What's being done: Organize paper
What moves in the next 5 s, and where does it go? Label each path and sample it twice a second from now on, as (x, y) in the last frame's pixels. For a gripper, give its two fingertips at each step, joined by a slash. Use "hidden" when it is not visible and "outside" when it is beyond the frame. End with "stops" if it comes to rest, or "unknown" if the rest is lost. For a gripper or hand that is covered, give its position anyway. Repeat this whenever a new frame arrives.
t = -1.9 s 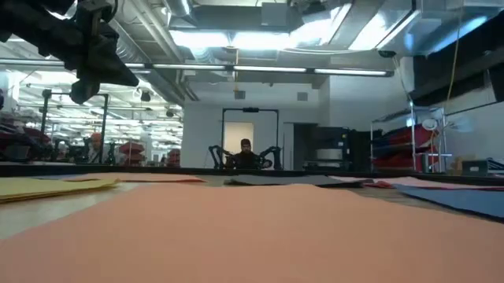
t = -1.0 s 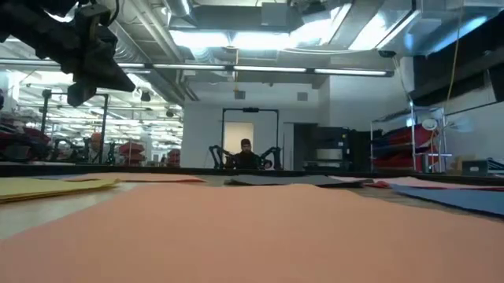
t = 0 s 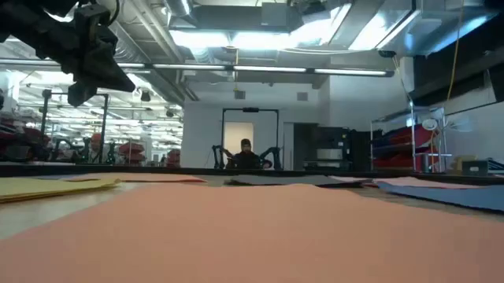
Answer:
left gripper: (133, 89)/(73, 106) (131, 92)/(71, 107) (129, 95)/(68, 108) (129, 95)/(68, 108) (129, 95)/(68, 108) (129, 95)/(68, 108) (129, 95)/(68, 108) (129, 95)/(68, 108) (128, 96)/(67, 109) stops
right gripper: outside (369, 171)/(365, 168) (385, 192)/(381, 190) (396, 198)/(392, 196) (405, 197)/(401, 196) (409, 188)/(406, 186) (404, 166)/(401, 163) (402, 153)/(398, 149) outside outside outside

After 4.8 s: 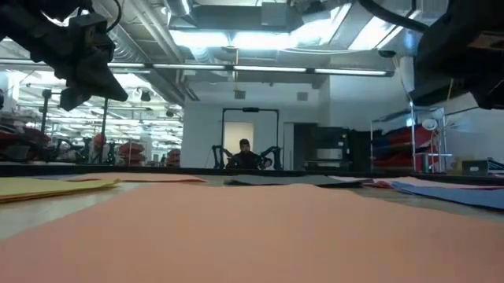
left gripper: (126, 99)/(65, 110) (126, 99)/(65, 110) (126, 99)/(65, 110) (126, 99)/(65, 110) (126, 99)/(65, 110) (126, 99)/(65, 110) (126, 99)/(65, 110) (126, 98)/(70, 109) (125, 98)/(74, 108) (142, 103)/(94, 113) (182, 121)/(134, 130)

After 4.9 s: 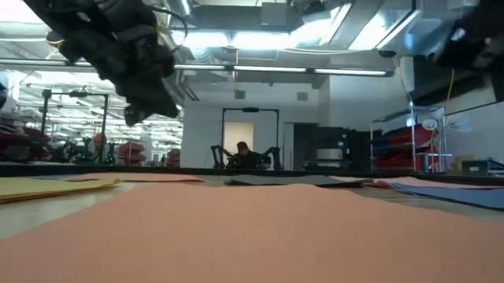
left gripper: (176, 116)/(129, 125) (206, 145)/(154, 148) (230, 172)/(175, 165) (230, 186)/(179, 160) (237, 186)/(184, 161) (245, 186)/(189, 164) (248, 186)/(192, 164) (265, 186)/(207, 166) (255, 160)/(235, 151) (226, 166)/(218, 161) (194, 182)/(190, 179)

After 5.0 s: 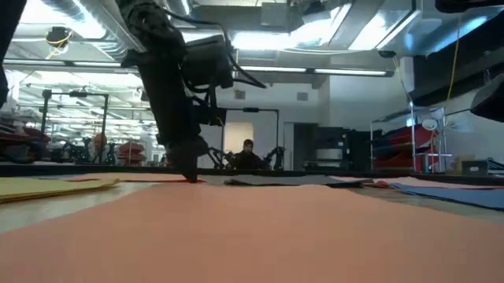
orange paper sheet: (135, 178) (138, 178) (138, 175) (142, 163) (148, 147) (154, 128) (170, 131) (200, 167) (230, 204) (248, 226) (248, 227)
left gripper: (194, 182)/(190, 179) (201, 182)/(197, 180) (178, 169)/(175, 168) (175, 137)/(171, 135) (189, 97)/(184, 95) (221, 54)/(216, 53) (240, 28)/(235, 28) outside outside outside outside

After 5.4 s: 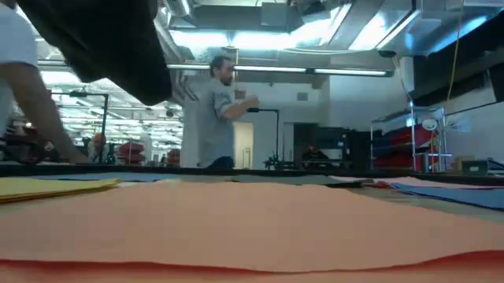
orange paper sheet: (248, 228) (248, 228) (248, 228) (248, 228) (246, 229) (246, 229) (246, 232) (254, 234) (257, 230) (258, 232) (261, 235)
left gripper: outside outside (179, 170)/(183, 127) (153, 186)/(170, 132) (146, 189)/(161, 138) (166, 180)/(171, 131) (121, 195)/(146, 139) (128, 190)/(152, 136) (110, 188)/(142, 133) (108, 197)/(137, 142) (136, 198)/(152, 144)
right gripper: outside outside (407, 90)/(406, 73) (418, 124)/(406, 102) (420, 160)/(409, 126) (404, 175)/(398, 134) (400, 193)/(396, 144) (399, 194)/(395, 145) (395, 195)/(393, 145) (390, 196)/(389, 145) (388, 196)/(387, 145)

